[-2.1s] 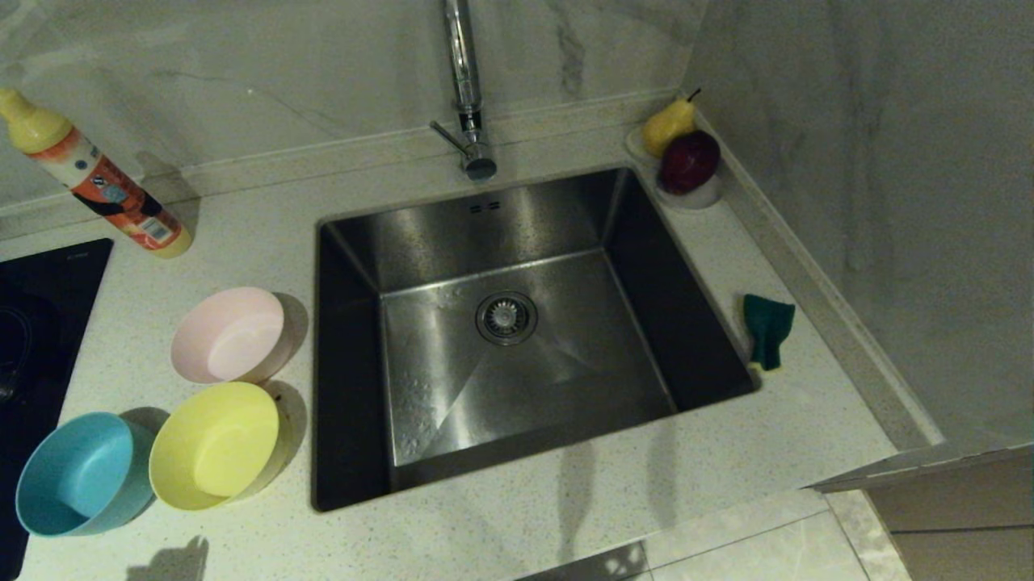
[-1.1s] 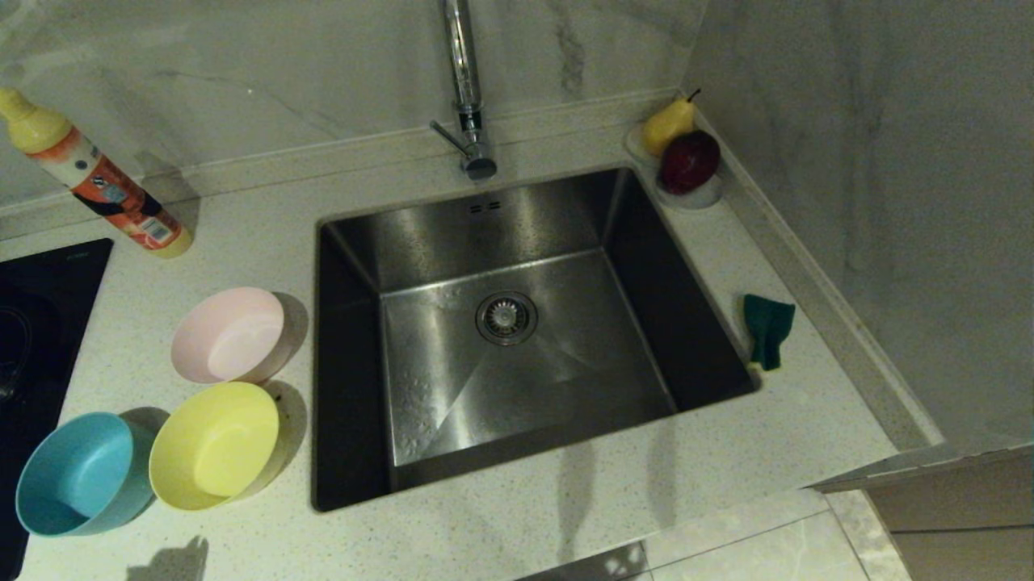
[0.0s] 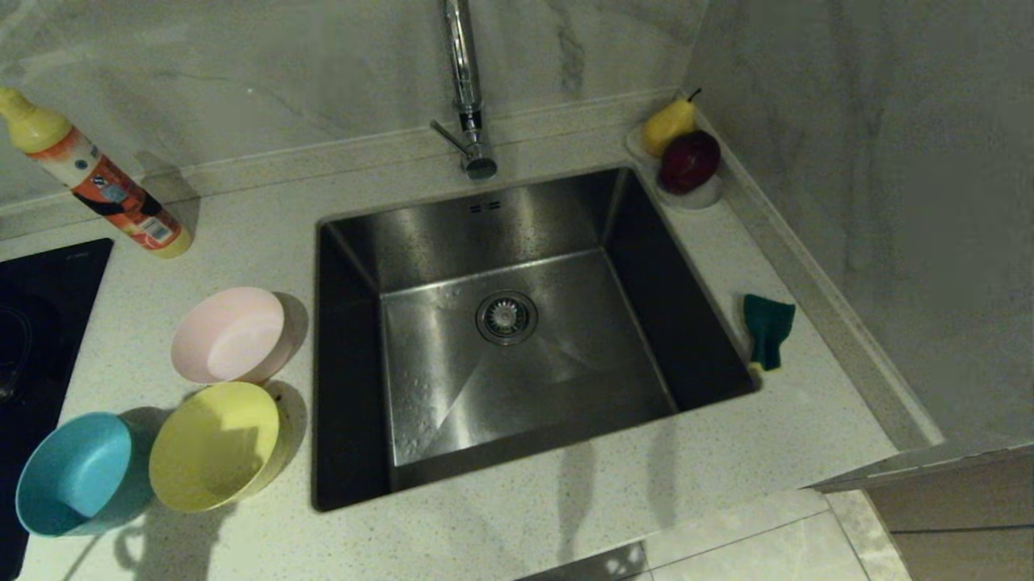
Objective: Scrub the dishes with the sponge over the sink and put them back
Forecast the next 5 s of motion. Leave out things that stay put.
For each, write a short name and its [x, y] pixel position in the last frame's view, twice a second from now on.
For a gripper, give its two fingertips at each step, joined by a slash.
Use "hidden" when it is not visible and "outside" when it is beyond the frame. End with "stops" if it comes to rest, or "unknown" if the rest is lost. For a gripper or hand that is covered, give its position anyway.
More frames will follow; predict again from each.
robot's left gripper: outside [0, 205]/[2, 205] [85, 175]/[87, 175] [94, 194]/[113, 186] [66, 231]/[132, 199] [56, 241]/[137, 200] [65, 225]/[149, 185] [87, 220]/[169, 184] [102, 213]/[183, 181] stops

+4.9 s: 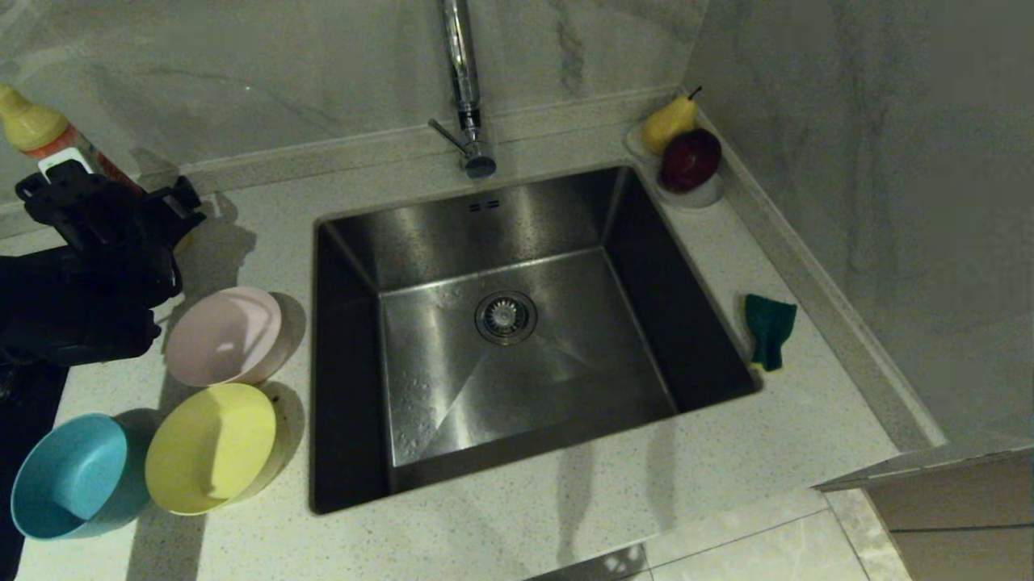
yellow and orange dish soap bottle: [95, 176] [95, 174] [98, 170] [72, 141] [41, 108] [10, 75] [8, 68] [13, 122] [19, 137] [44, 61] [188, 52]
robot's left gripper: [101, 214]/[180, 182] [107, 218]/[183, 187] [112, 211]/[182, 183] [127, 202]/[164, 186] [82, 160]/[124, 143] [9, 99]/[61, 79] outside/[34, 31] [9, 111]/[74, 113] [43, 123]/[109, 156] [77, 24]/[151, 76] [221, 29]/[286, 81]

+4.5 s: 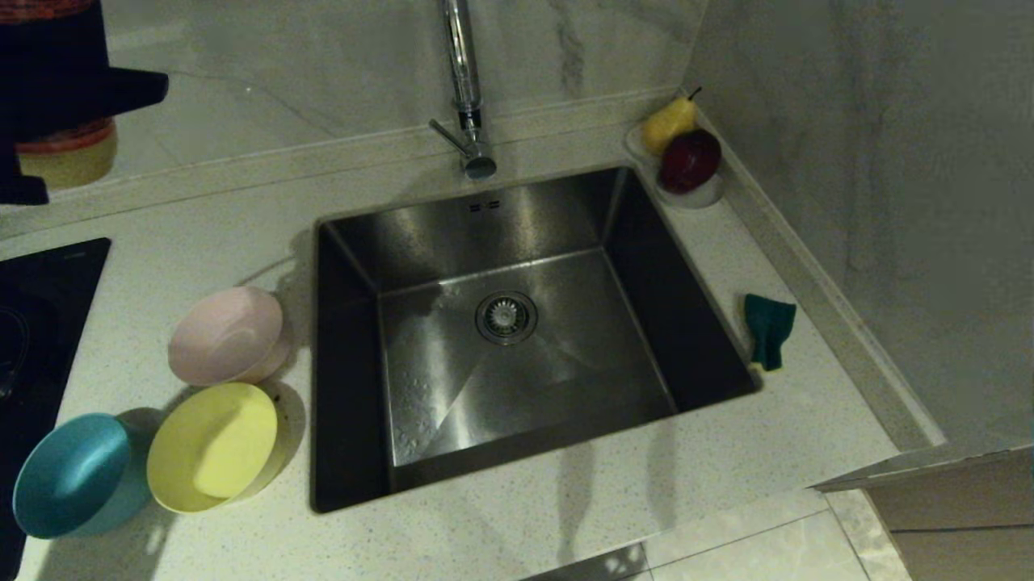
yellow and orange dish soap bottle: [45, 56] [198, 52] [351, 47] [491, 71] [622, 114] [753, 158] [763, 205] [744, 254] [726, 299] [719, 315] [712, 332]
robot's left gripper: [84, 23]/[158, 76] [233, 28]/[298, 80] [383, 32]/[439, 82] [448, 57]/[499, 113] [569, 92]/[614, 152] [628, 178]/[659, 235] [644, 229]/[663, 283] [641, 269]/[651, 318] [634, 281]/[640, 330] [635, 307]/[639, 352] [634, 317]/[633, 362]

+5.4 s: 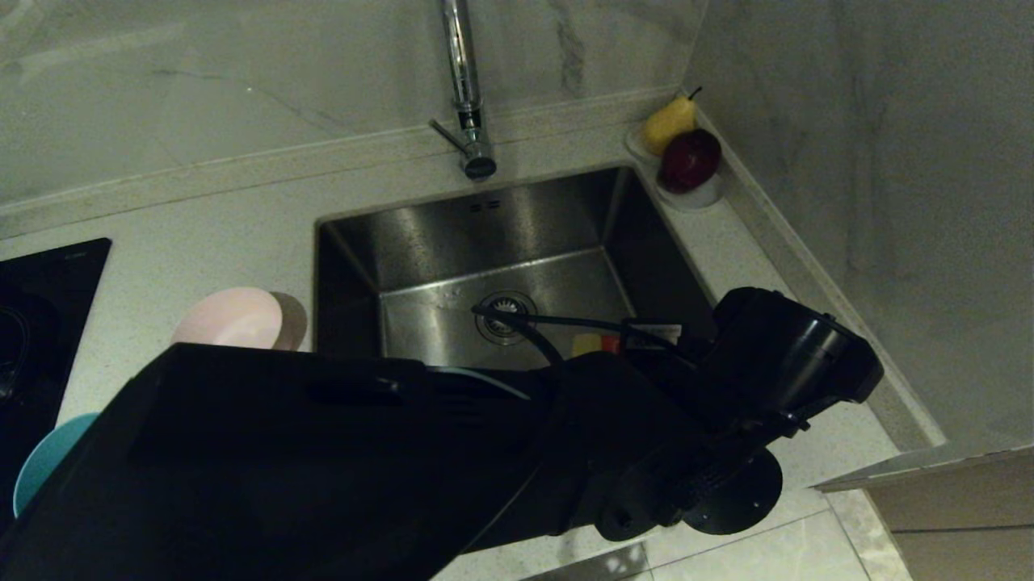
yellow and orange dish soap bottle: [703, 342] [698, 345] [694, 344] [693, 349] [695, 355] [693, 351] [690, 340] [679, 339] [679, 344] stops
robot's left gripper: [629, 326]/[626, 371] [625, 330]/[620, 375] [621, 329]/[614, 373] [615, 330]/[608, 373] [617, 336]/[610, 379] [613, 327]/[606, 369] [616, 313]/[615, 354] [606, 309]/[608, 348] [608, 318]/[608, 356] stops

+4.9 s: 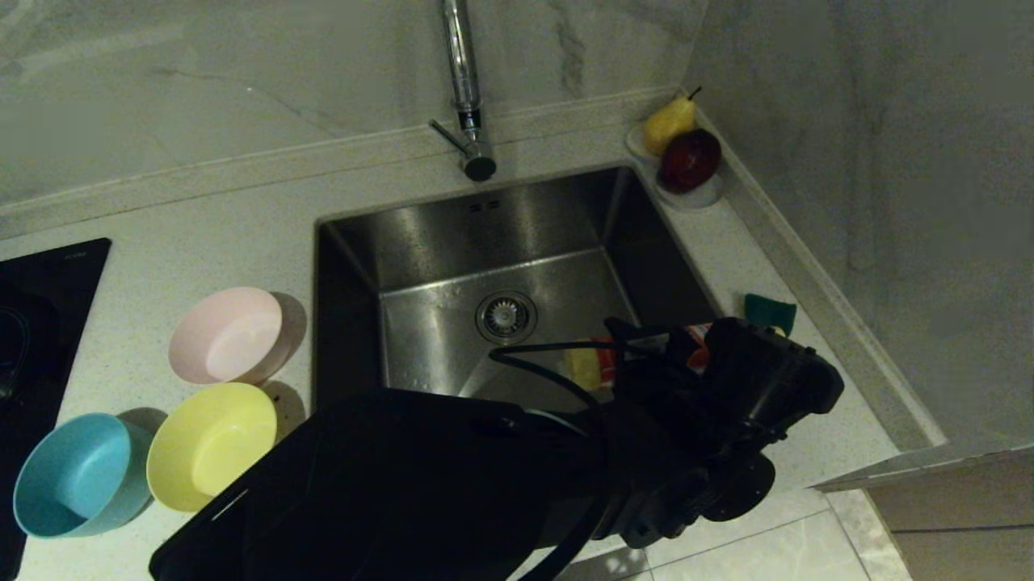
yellow and orange dish soap bottle: [679, 353] [682, 342] [686, 322] [704, 243] [734, 137] hidden hidden hidden hidden hidden hidden
robot's left gripper: [611, 322]/[611, 360] [611, 321]/[612, 358] [612, 305]/[622, 340] [608, 279]/[636, 308] [636, 153]/[692, 175] outside outside outside outside outside outside

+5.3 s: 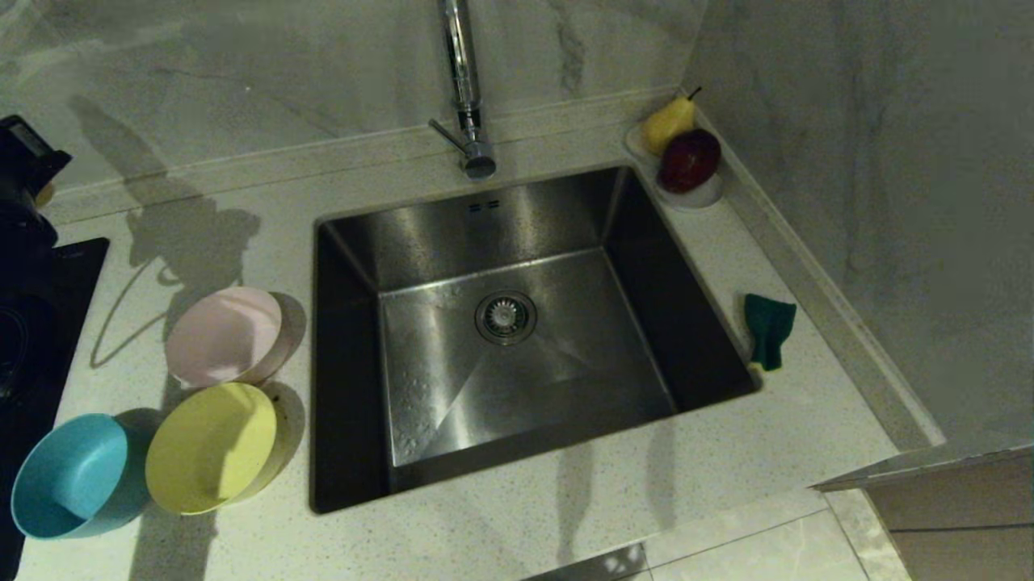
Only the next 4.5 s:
yellow and orange dish soap bottle: [8, 163] [26, 171] [43, 179] [56, 182] [67, 182] [74, 184] stops
robot's left gripper: outside [0, 197]/[47, 173] [39, 222]/[81, 199] [71, 239]/[109, 217] [76, 227]/[113, 204] [83, 221]/[120, 199] [92, 225]/[128, 204] [80, 228]/[136, 193] [16, 179]/[92, 132] outside

